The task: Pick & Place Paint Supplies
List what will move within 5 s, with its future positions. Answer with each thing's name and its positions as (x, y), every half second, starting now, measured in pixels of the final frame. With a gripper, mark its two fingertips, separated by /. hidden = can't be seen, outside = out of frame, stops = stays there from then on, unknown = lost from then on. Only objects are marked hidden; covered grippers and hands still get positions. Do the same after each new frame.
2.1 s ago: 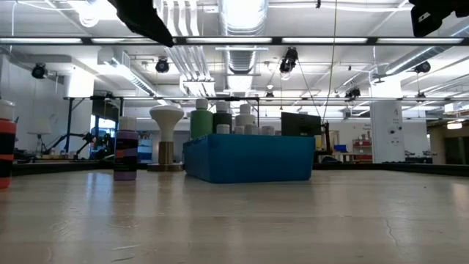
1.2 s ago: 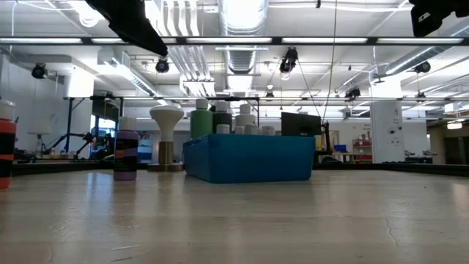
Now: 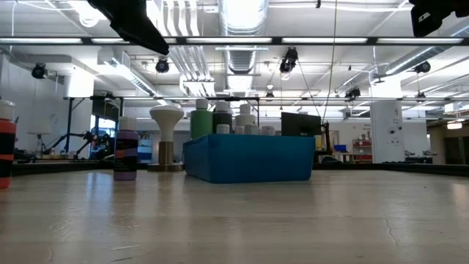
robot's left gripper: (168, 52)/(168, 48) (168, 52)/(168, 48) (168, 53)/(168, 48) (168, 53)/(168, 48) (169, 51)/(169, 48) (162, 58)/(163, 55) (140, 68)/(139, 64) (108, 94)/(103, 87) (126, 107)/(115, 101) (132, 119)/(123, 116) (132, 129)/(124, 126)

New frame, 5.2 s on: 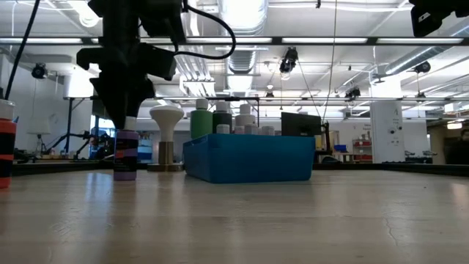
purple paint bottle: (126, 150) (126, 150) (126, 150) (131, 141) (141, 125) (165, 99) (194, 82) (206, 102) (205, 119) (204, 126) (203, 126)
robot's left gripper: (130, 131)/(121, 129) (132, 133)/(125, 130) (131, 132)/(126, 131) (127, 131)/(121, 130) (145, 110)/(140, 107) (162, 84)/(158, 81) (193, 64)/(189, 61) (207, 86)/(204, 84) (206, 102)/(203, 101) (201, 112)/(200, 110) (199, 111)/(204, 109)

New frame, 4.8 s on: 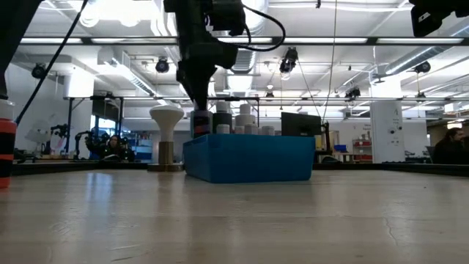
purple paint bottle: (203, 126) (203, 126) (201, 126) (197, 132) (195, 140) (197, 145) (199, 148) stops
robot's left gripper: (200, 111)/(202, 109) (198, 111)/(207, 109) (194, 112)/(203, 110) (187, 118)/(196, 117) (189, 127)/(197, 126) (191, 128)/(200, 128) (194, 136)/(203, 136) (194, 136)/(203, 136) (193, 136)/(204, 136) (191, 133)/(206, 132) (177, 113)/(192, 110)

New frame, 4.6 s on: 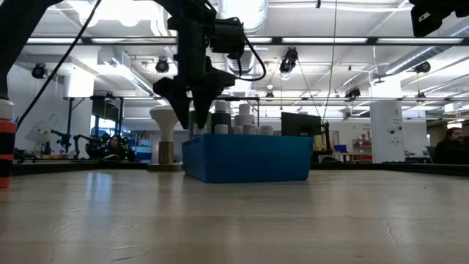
robot's left gripper: (187, 130)/(202, 129) (176, 106)/(191, 102) (162, 67)/(171, 63) (87, 42)/(83, 35) (26, 39)/(24, 30) outside outside outside (3, 117)/outside (7, 119)/outside (8, 119)/outside

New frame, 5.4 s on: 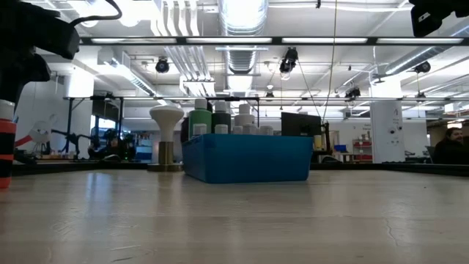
orange paint bottle: (1, 145) (1, 145) (23, 121) (119, 100) (184, 102) (209, 114) (210, 123) (209, 130) (207, 137) stops
robot's left gripper: (2, 124)/outside (1, 123)/outside (29, 101)/(20, 94) (112, 83)/(108, 75) (190, 85)/(188, 80) (211, 97)/(211, 93) (207, 109)/(209, 106) (204, 116)/(209, 114) (201, 125)/(208, 123) (200, 126)/(207, 124) (203, 123)/(212, 121)

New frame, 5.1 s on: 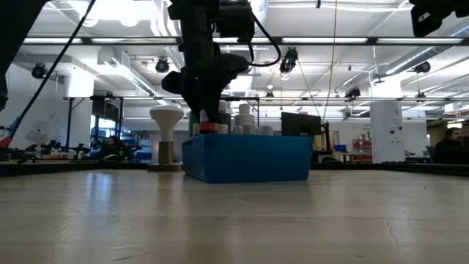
orange paint bottle: (208, 139) (207, 138) (214, 145) (216, 144) (219, 145) (220, 146) (219, 148) (218, 151) stops
robot's left gripper: (203, 123)/(211, 122) (202, 123)/(211, 121) (206, 131)/(215, 129) (213, 128)/(222, 126) (213, 130)/(222, 128) (215, 130)/(224, 128) (215, 130)/(224, 128) (213, 134)/(223, 132) stops

